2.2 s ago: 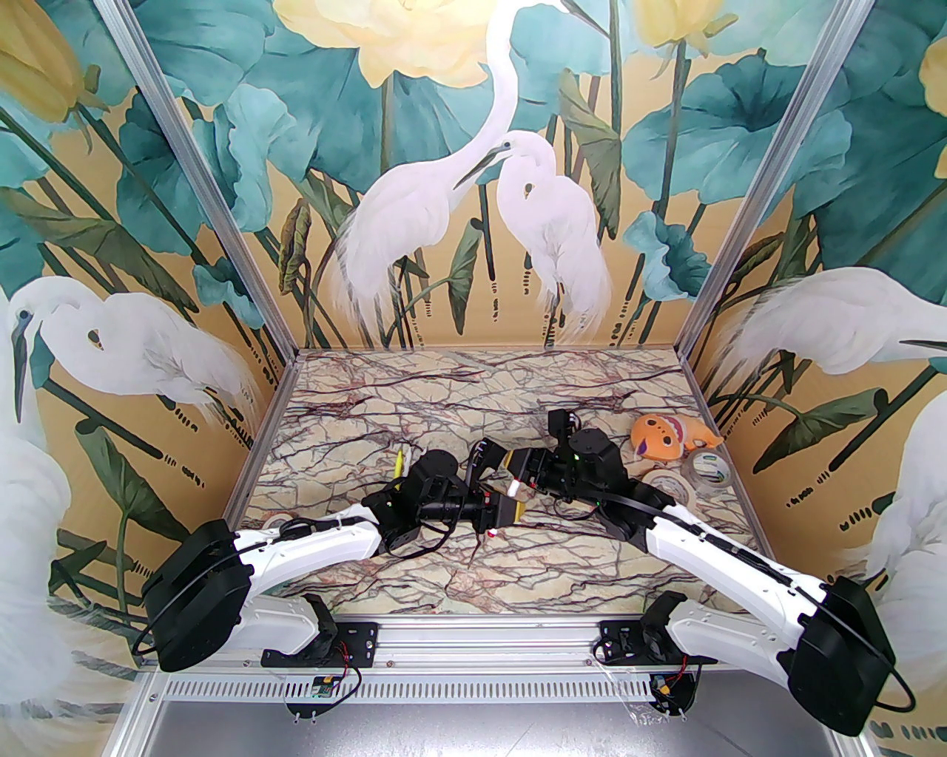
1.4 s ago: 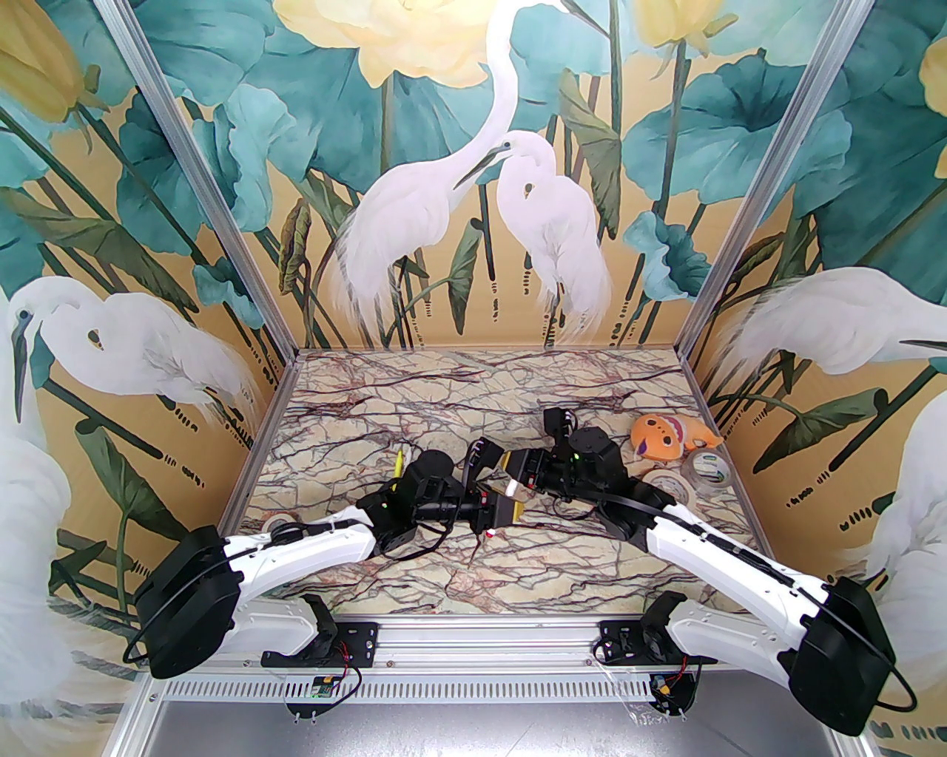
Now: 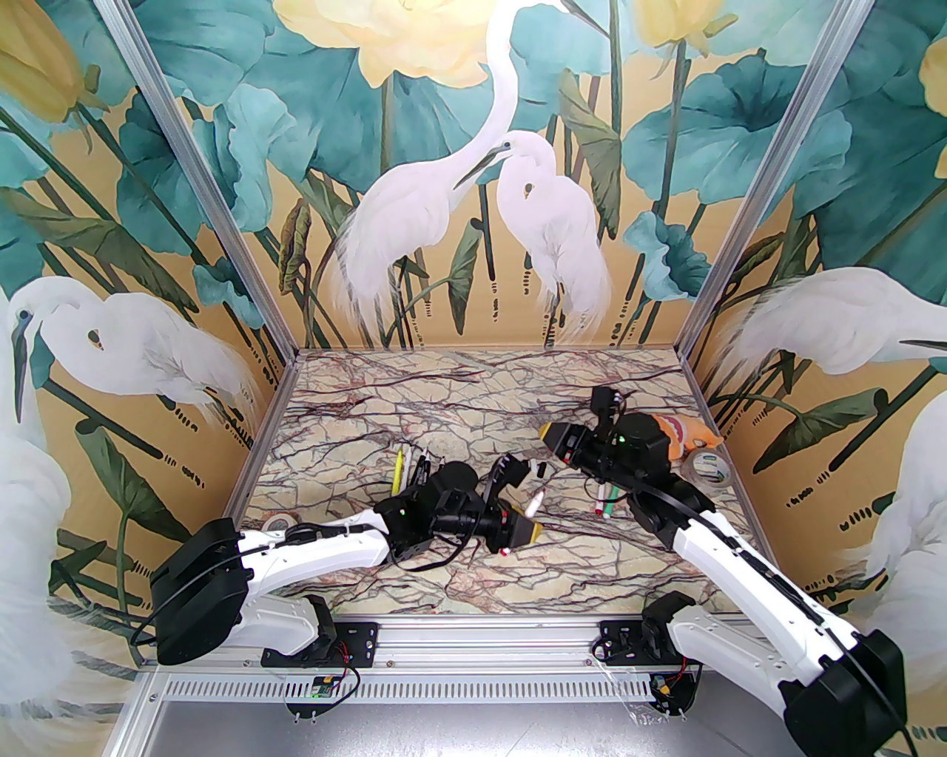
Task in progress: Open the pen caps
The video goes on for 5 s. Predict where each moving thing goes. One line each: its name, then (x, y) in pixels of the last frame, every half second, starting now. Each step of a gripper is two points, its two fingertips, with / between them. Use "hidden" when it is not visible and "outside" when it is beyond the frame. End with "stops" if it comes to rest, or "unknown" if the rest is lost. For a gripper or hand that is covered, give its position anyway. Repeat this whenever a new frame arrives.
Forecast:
white marker with red end: (524, 522) (501, 515) (476, 509) (475, 512) (477, 512) (478, 513) (475, 506) (472, 492) (468, 485) (459, 483) (451, 483)
red marker cap: (562, 448) (560, 455) (564, 467) (554, 469) stops
left gripper: (542, 529)/(537, 535) (518, 520)/(515, 526) (494, 512)/(491, 518) (491, 516)/(488, 522) (493, 518)/(490, 523) (492, 520)/(489, 524) (489, 512)/(485, 516) (487, 496)/(482, 498) (479, 489)/(472, 489) (473, 488)/(464, 487) (470, 486)/(457, 483)
right gripper: (540, 430)/(543, 436) (543, 441)/(546, 447) (558, 460)/(561, 466) (549, 462)/(556, 466) (545, 461)/(559, 469) (544, 459)/(564, 470) (540, 466)/(559, 477) (526, 492)/(542, 500) (515, 512)/(533, 519) stops

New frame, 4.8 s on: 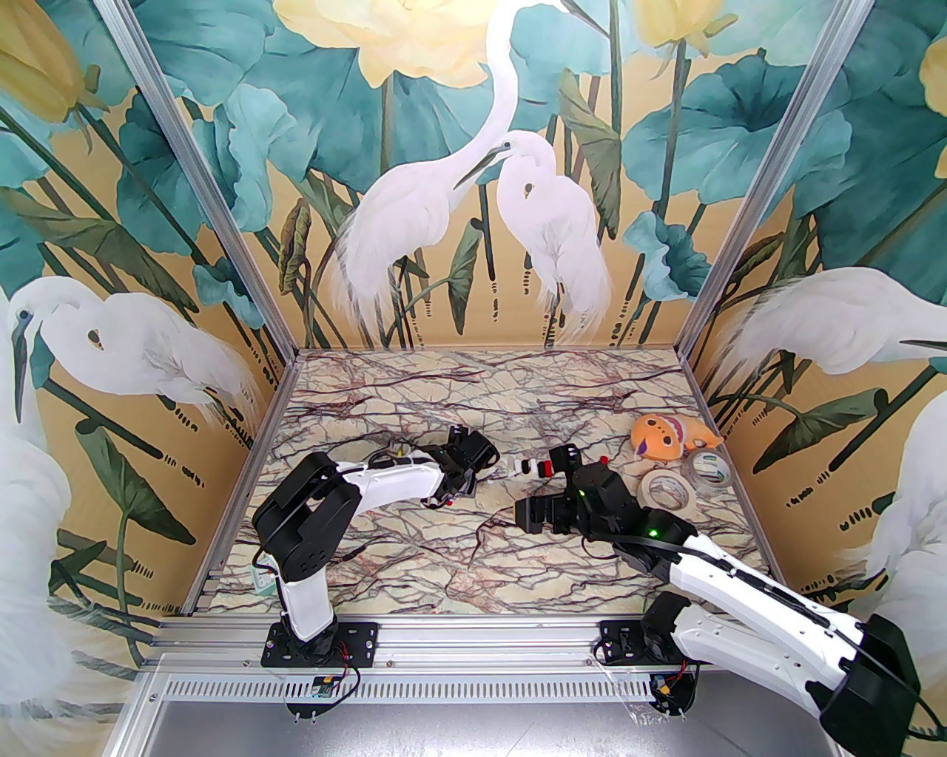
white marker with red end: hidden hidden hidden hidden (601, 491) (601, 491) (599, 490) (568, 489) (529, 488) (490, 488) (481, 491)
red marker cap: (604, 464) hidden hidden hidden hidden (604, 464) (601, 463) (570, 460) (532, 456) (494, 452) (487, 455)
left gripper: (469, 488)/(459, 485) (473, 483)/(455, 478) (478, 482)/(452, 475) (486, 497)/(457, 482) (493, 512)/(462, 489) (491, 512)/(462, 491) (491, 512)/(462, 491) (496, 504)/(470, 490) (502, 496)/(481, 489) (508, 487)/(492, 488) (506, 490)/(494, 493)
right gripper: (516, 512)/(534, 519) (527, 506)/(547, 514) (541, 498)/(563, 507) (569, 480)/(590, 489) (595, 463)/(616, 473) (591, 458)/(609, 465) (594, 458)/(603, 462) (565, 454)/(571, 458) (527, 449)/(531, 454) (490, 443)/(492, 450) (481, 446)/(483, 453)

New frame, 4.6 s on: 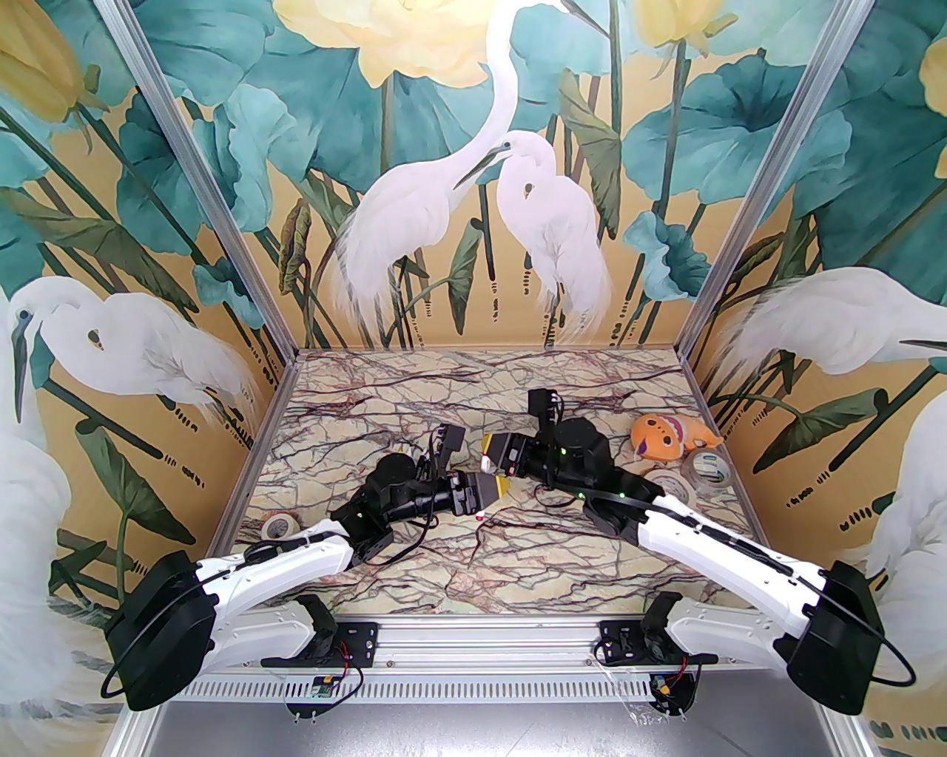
white marker with red end: (482, 488) (481, 491) (479, 495) (478, 499) (479, 504) (479, 504) (483, 501) (491, 500) (498, 508) (498, 512) (478, 495)
red marker cap: (487, 451) (487, 456) (488, 461) (489, 466) (493, 472) (493, 472) (494, 468) (504, 467) (520, 453) (540, 433) (559, 442)
left gripper: (509, 485)/(494, 488) (505, 491)/(494, 495) (501, 497)/(494, 502) (499, 503)/(495, 508) (500, 509)/(496, 513) (500, 509)/(496, 513) (504, 504)/(499, 509) (511, 504)/(507, 510) (517, 515)/(512, 521) (515, 523)/(511, 528) (498, 501)/(494, 506)
right gripper: (482, 442)/(484, 450) (481, 447)/(483, 453) (479, 451)/(482, 457) (477, 455)/(480, 461) (475, 457)/(478, 463) (475, 457)/(478, 463) (478, 453)/(481, 460) (487, 453)/(490, 459) (501, 437)/(504, 443) (521, 418)/(524, 424) (548, 432)/(551, 438)

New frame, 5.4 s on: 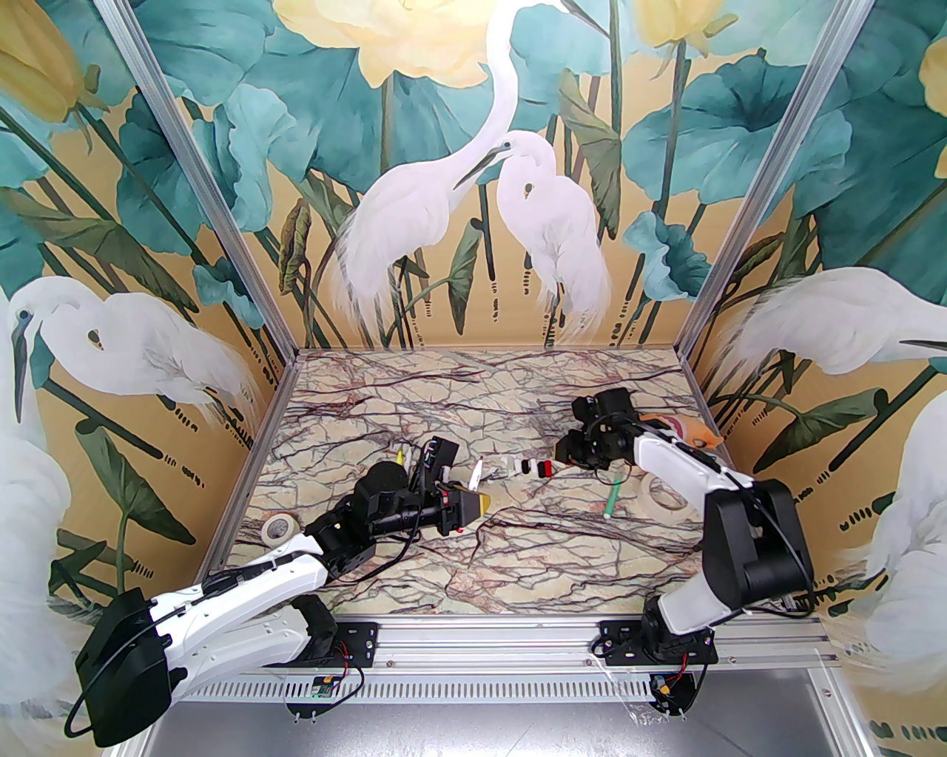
white marker with red end: (471, 494) (471, 498) (472, 501) (472, 501) (471, 498) (469, 492) (467, 486) (462, 483) (457, 482) stops
left gripper: (490, 500)/(487, 506) (490, 505)/(487, 511) (492, 507)/(489, 513) (494, 507)/(490, 513) (491, 503)/(486, 508) (486, 497)/(480, 500) (480, 490)/(474, 491) (475, 488)/(469, 487) (471, 488)/(464, 486) (471, 488)/(462, 486) (472, 488)/(457, 484)
right gripper: (553, 450)/(558, 455) (552, 453)/(558, 458) (553, 456)/(559, 461) (551, 457)/(566, 465) (548, 463)/(566, 473) (545, 474)/(561, 483) (541, 485)/(557, 493) (539, 491)/(555, 498) stops

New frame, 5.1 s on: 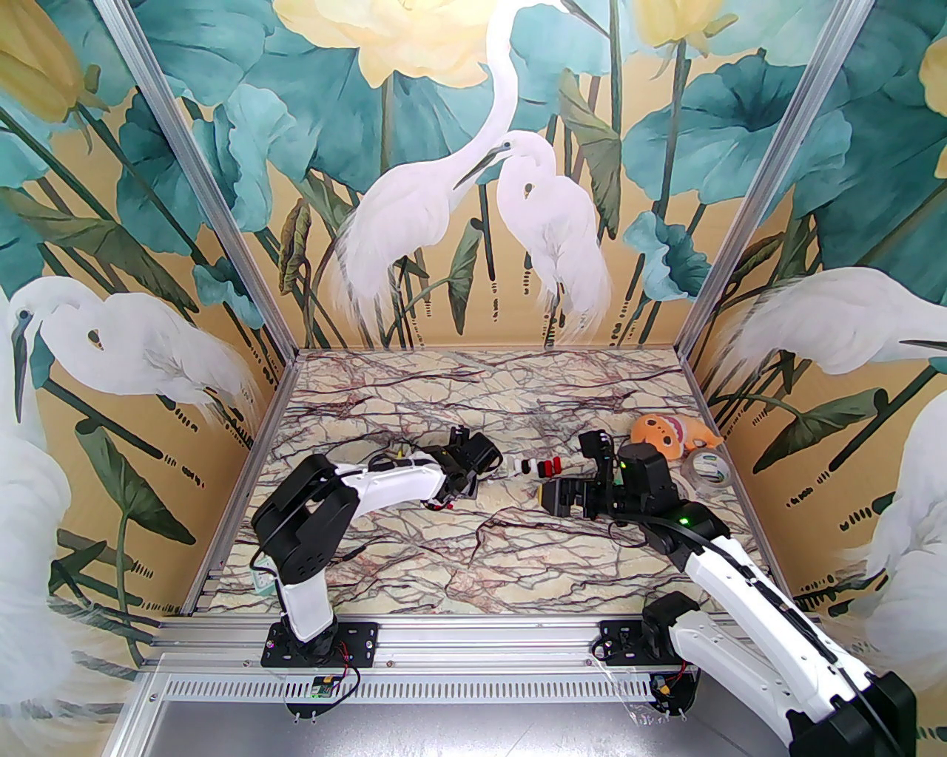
green pen: hidden hidden hidden (613, 495) (613, 495) (612, 495) (608, 493) (590, 486) (547, 481) (517, 480) (492, 479)
green pen cap: hidden hidden hidden hidden hidden hidden hidden (596, 462) (552, 455) (522, 453) (499, 451)
left gripper: (472, 488)/(456, 483) (491, 481)/(460, 472) (499, 498)/(468, 481) (503, 509)/(474, 487) (504, 509)/(475, 489) (505, 509)/(475, 490) (506, 508)/(477, 491) (510, 502)/(482, 489) (521, 495)/(494, 485) (517, 490)/(497, 485) (513, 485)/(500, 486)
right gripper: (537, 492)/(555, 500) (561, 489)/(579, 498) (590, 478)/(610, 489) (608, 470)/(628, 482) (608, 466)/(627, 477) (610, 466)/(624, 473) (610, 466)/(617, 470) (590, 456)/(596, 461) (547, 446)/(552, 452) (519, 444)/(522, 450) (496, 443)/(499, 449)

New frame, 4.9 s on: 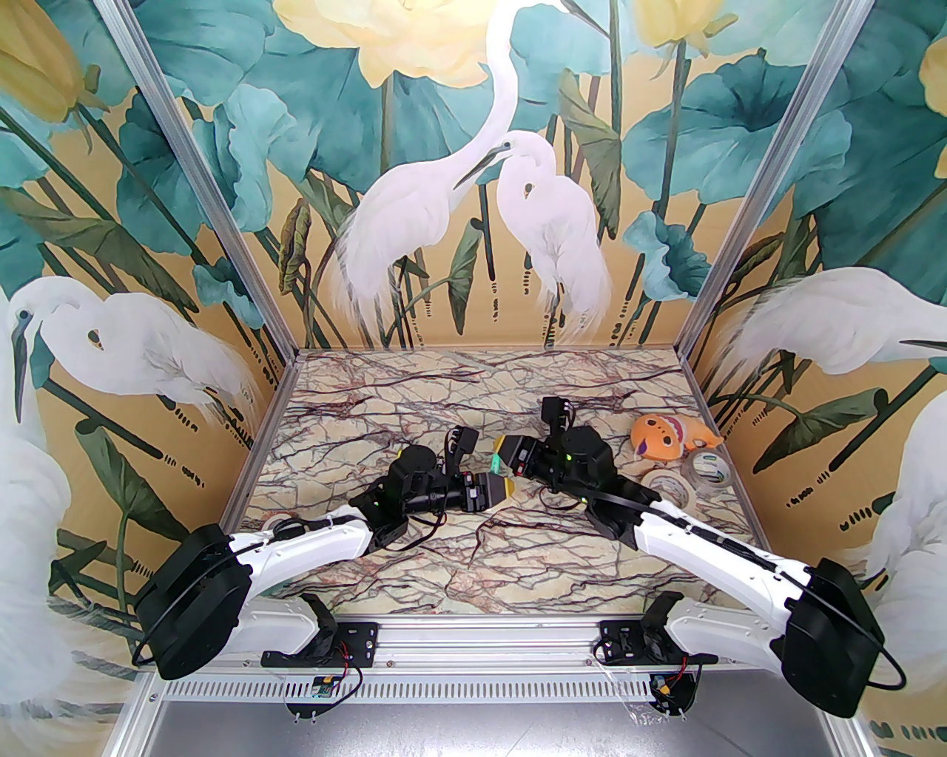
green pen: (493, 479) (491, 481) (490, 486) (489, 491) (488, 495) (490, 496) (493, 497) (495, 498) (507, 503) (507, 505) (481, 486)
green pen cap: (499, 451) (500, 452) (502, 460) (502, 465) (502, 469) (504, 469) (506, 469) (510, 466) (528, 451) (535, 444) (563, 458)
left gripper: (513, 485)/(499, 485) (511, 485)/(503, 488) (507, 494)/(503, 498) (507, 500)/(502, 505) (506, 506)/(502, 510) (506, 507)/(502, 512) (507, 509)/(503, 513) (509, 511)/(505, 515) (518, 520)/(513, 526) (518, 523)/(514, 529) (495, 503)/(492, 509)
right gripper: (496, 442)/(499, 448) (496, 445)/(499, 451) (491, 450)/(494, 455) (487, 454)/(490, 459) (484, 457)/(487, 463) (486, 457)/(489, 463) (488, 457)/(492, 463) (493, 454)/(496, 460) (511, 438)/(514, 444) (520, 431)/(523, 437) (552, 447)/(555, 453)

